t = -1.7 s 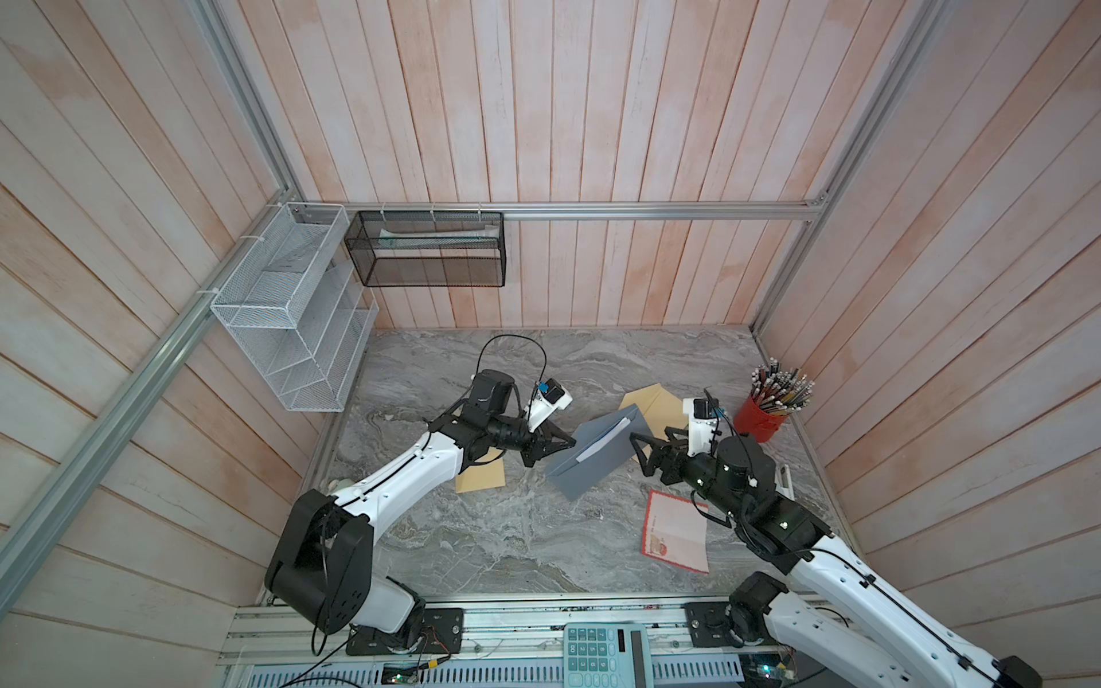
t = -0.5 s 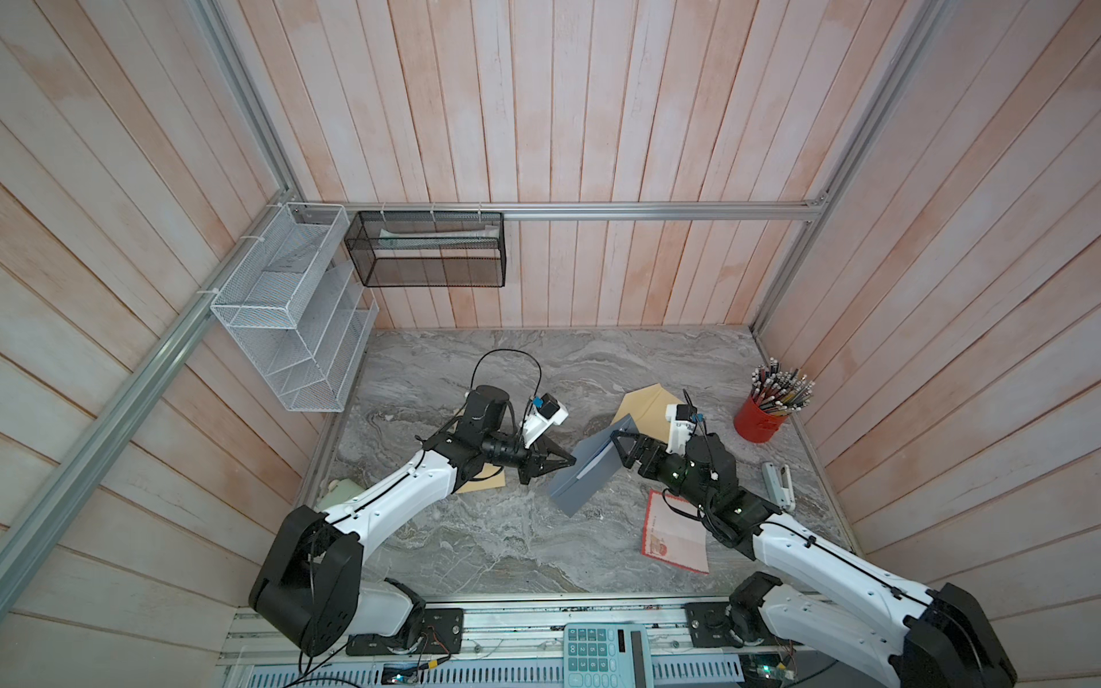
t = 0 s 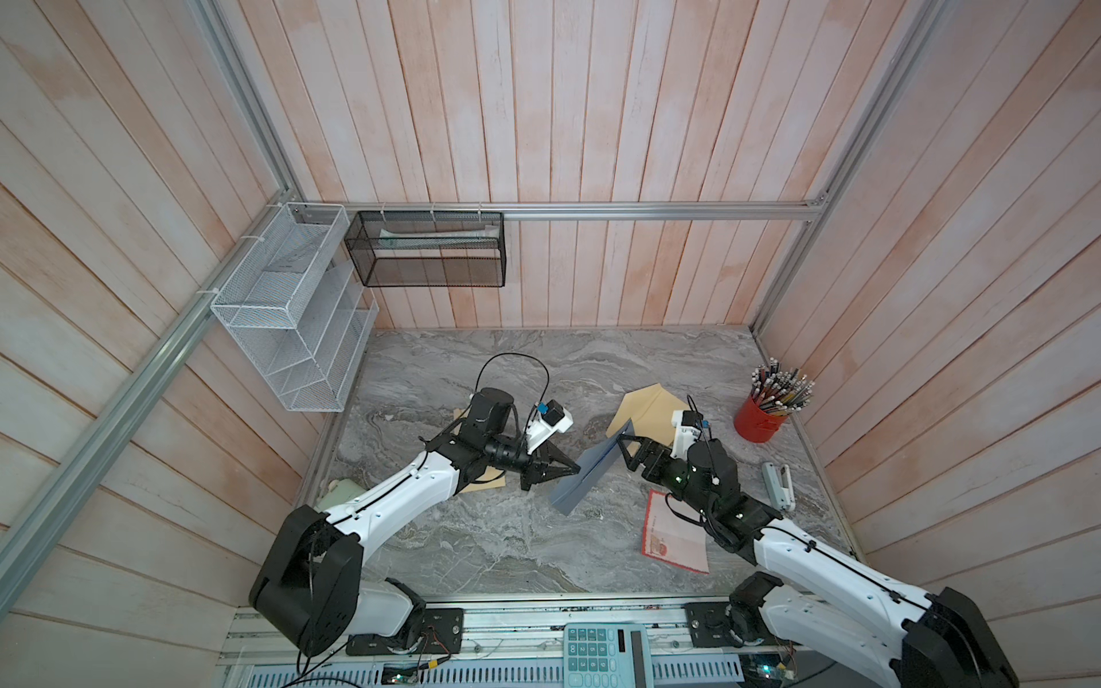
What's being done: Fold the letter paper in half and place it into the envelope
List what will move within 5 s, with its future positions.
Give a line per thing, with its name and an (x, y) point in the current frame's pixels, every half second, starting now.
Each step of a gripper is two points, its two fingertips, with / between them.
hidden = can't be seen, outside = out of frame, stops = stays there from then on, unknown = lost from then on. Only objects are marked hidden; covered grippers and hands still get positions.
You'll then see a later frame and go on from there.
gray envelope: (590, 468) (591, 474) (581, 472) (565, 473) (549, 474) (547, 467) (550, 461) stops
robot's left gripper: (579, 470)/(579, 471) (580, 472)/(580, 472) (564, 466)/(564, 466) (535, 462)/(535, 462) (515, 478)/(515, 478) (515, 476)/(516, 476) (527, 465)/(527, 465) (513, 449)/(521, 445) (509, 456)/(511, 455) stops
robot's right gripper: (620, 437)/(645, 448) (622, 438)/(648, 447) (630, 424)/(658, 431) (608, 438)/(637, 444) (578, 442)/(595, 444) (566, 458)/(577, 460) (562, 454)/(570, 456) stops

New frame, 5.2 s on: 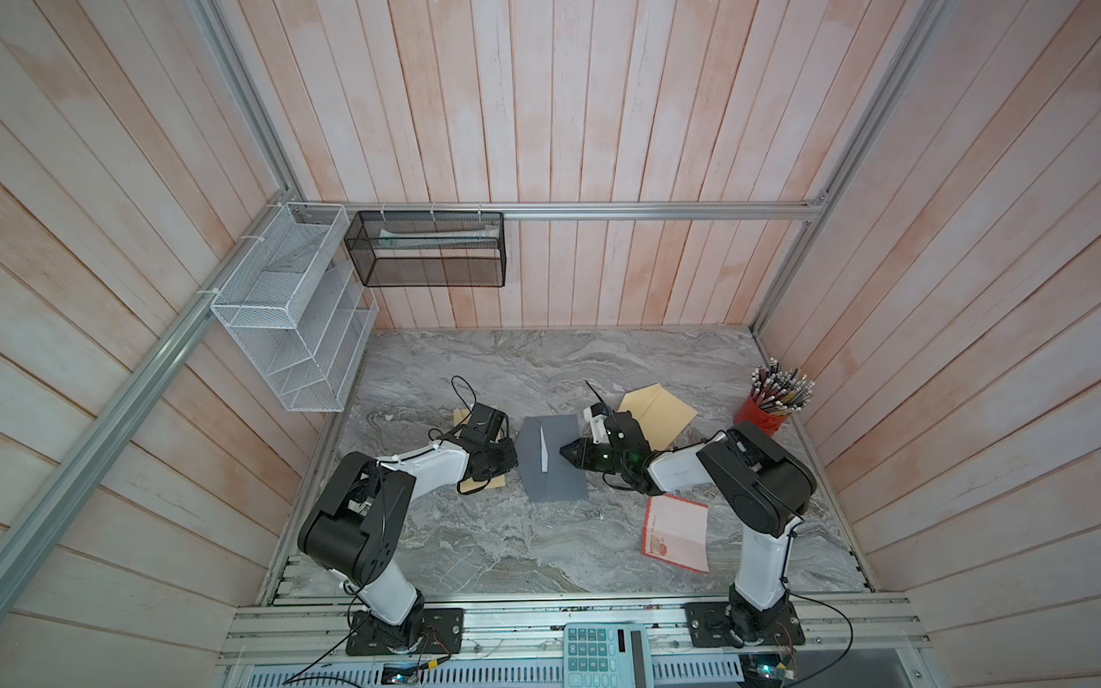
gray envelope: (552, 458) (558, 458) (561, 458) (561, 456) (557, 448) (545, 430) (538, 420) stops
robot's left gripper: (509, 462)/(509, 462) (535, 451)/(535, 450) (549, 460)/(549, 460) (548, 459)/(549, 459) (544, 458)/(544, 458) (544, 452)/(544, 452) (527, 436)/(538, 432) (504, 426)/(532, 419) (486, 431)/(518, 422) (483, 441)/(514, 430) (488, 443)/(519, 433)
robot's right gripper: (560, 451)/(565, 453) (558, 451)/(564, 453) (561, 450)/(566, 451) (550, 440)/(555, 441) (543, 442)/(548, 443) (532, 424)/(537, 424) (522, 407)/(528, 408) (550, 392)/(581, 387) (622, 476)/(660, 482) (659, 512)/(697, 533) (669, 525)/(710, 551)

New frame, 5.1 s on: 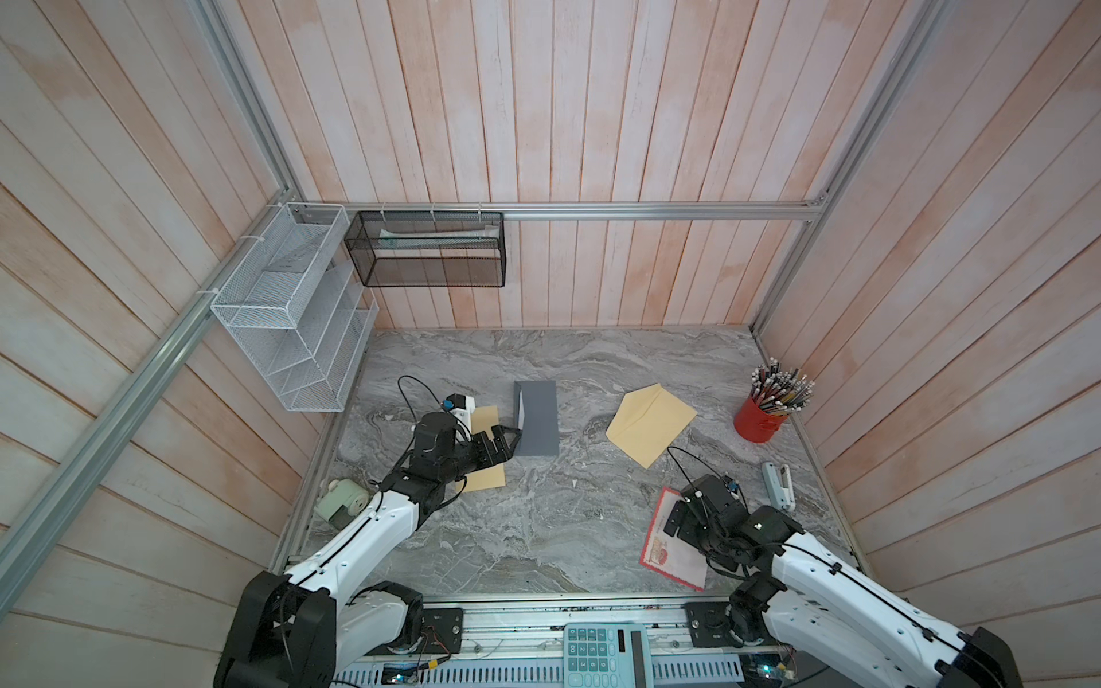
red-bordered letter paper: (676, 538) (676, 538) (662, 528) (609, 492) (586, 483) (584, 482) (571, 479) (566, 477) (576, 481) (584, 487) (584, 491)
robot's left gripper: (489, 443)/(519, 433) (495, 442)/(524, 433) (498, 441)/(527, 433) (499, 448)/(527, 439) (505, 461)/(529, 452) (525, 466)/(545, 459) (531, 468)/(551, 461) (537, 468)/(555, 460) (558, 472)/(575, 465) (571, 480)/(587, 472) (581, 476)/(597, 468)
robot's right gripper: (671, 522)/(712, 546) (673, 528)/(713, 555) (657, 518)/(694, 546) (598, 481)/(634, 496) (574, 455)/(609, 461) (596, 490)/(631, 500) (579, 476)/(611, 488) (567, 454)/(598, 463) (570, 454)/(596, 463) (588, 458)/(604, 468) (585, 459)/(599, 468)

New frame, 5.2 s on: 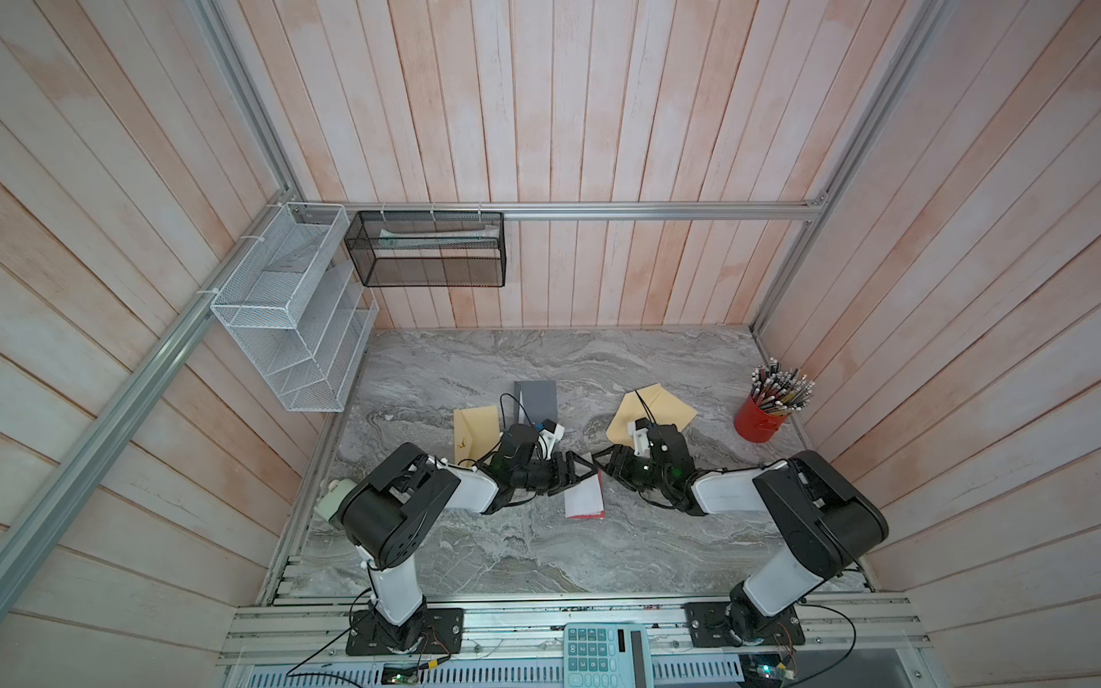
robot's left gripper: (580, 478)/(596, 470) (576, 487)/(592, 478) (576, 486)/(592, 477) (569, 472)/(586, 467) (561, 485)/(575, 482) (563, 482)/(576, 479) (568, 480)/(577, 477) (569, 470)/(576, 468) (580, 489)/(587, 487) (571, 496)/(578, 494) (564, 476)/(572, 474)
robot's right gripper: (592, 458)/(606, 468) (613, 454)/(621, 460) (592, 482)/(599, 486) stops

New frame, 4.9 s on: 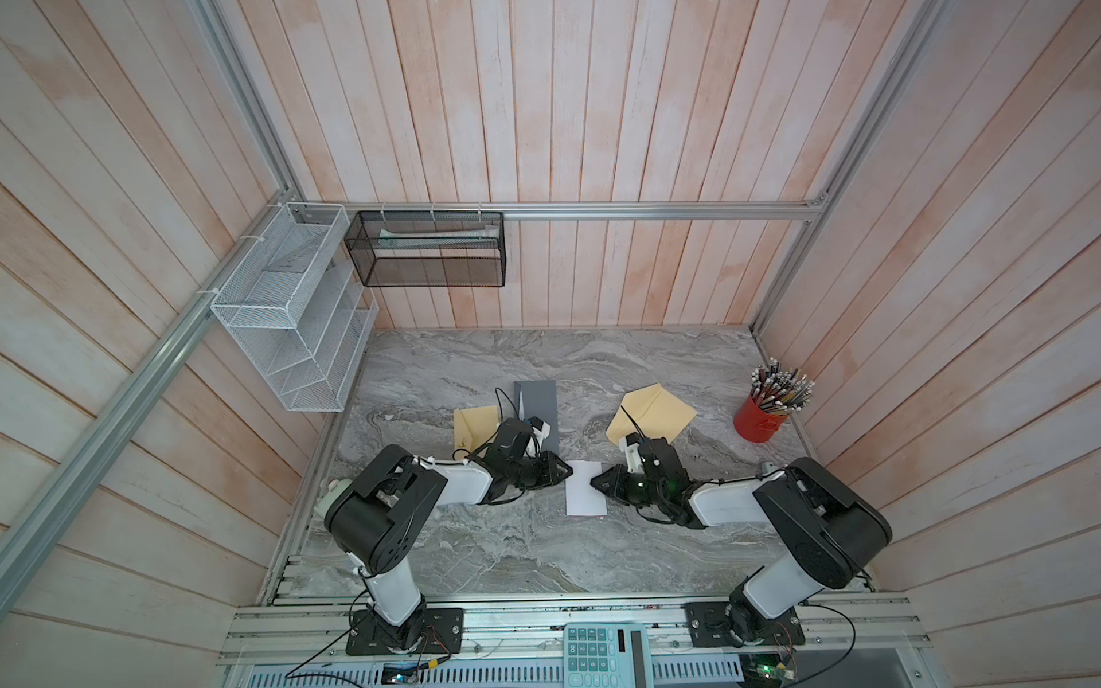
red-bordered letter paper: (585, 488) (585, 487) (587, 479) (589, 470) (592, 463) (593, 463) (612, 460) (664, 452) (676, 471) stops
robot's left gripper: (564, 474)/(572, 472) (567, 476)/(574, 474) (573, 475)/(573, 475) (574, 462)/(574, 462) (576, 456)/(576, 455) (575, 454)/(575, 454) (572, 454)/(578, 454) (571, 414)/(587, 416) (598, 401)/(617, 404) (610, 413)/(628, 415) (617, 421)/(628, 422)
robot's right gripper: (592, 483)/(597, 485) (591, 481)/(596, 484) (590, 480)/(596, 483) (608, 453)/(620, 459) (597, 462)/(608, 463) (588, 468)/(593, 467) (597, 462)/(597, 462) (660, 450)/(660, 450) (674, 474)/(674, 474) stops

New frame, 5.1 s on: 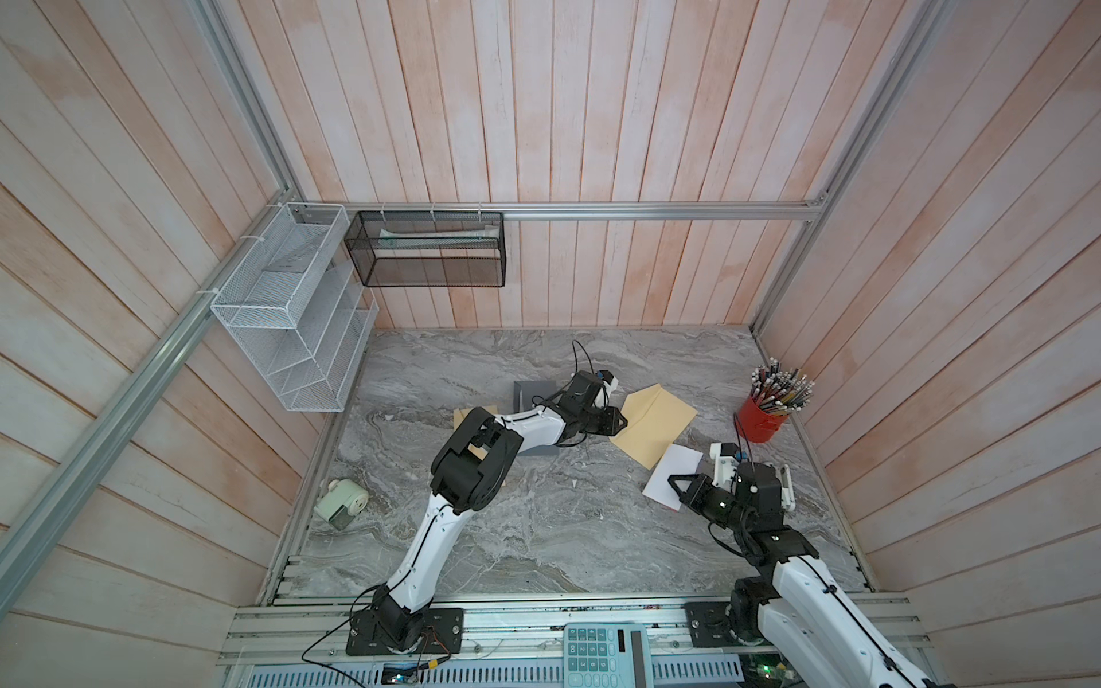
red-bordered letter paper: (673, 476) (674, 470) (672, 466) (670, 465) (669, 463) (660, 438) (634, 440) (608, 450) (598, 458) (603, 463) (606, 471)
tan envelope: (652, 425) (640, 439) (608, 462) (599, 467) (594, 470) (591, 431) (578, 443) (570, 464) (573, 469) (578, 472) (581, 473)
robot's left gripper: (621, 422)/(628, 423) (613, 436)/(613, 436) (571, 472)/(571, 472) (560, 467)/(566, 468) (570, 470)/(571, 470) (575, 429)/(575, 429) (556, 427)/(556, 427) (559, 448)/(559, 448) (561, 459)/(561, 459) stops
robot's right gripper: (671, 478)/(671, 479) (671, 470)/(672, 471) (671, 468)/(671, 468) (669, 466)/(670, 467) (667, 466)/(667, 466) (664, 438)/(664, 438) (632, 444)/(633, 443) (618, 454)/(618, 454) (599, 469)/(600, 468) (617, 472)/(617, 471) (609, 481)/(609, 480)

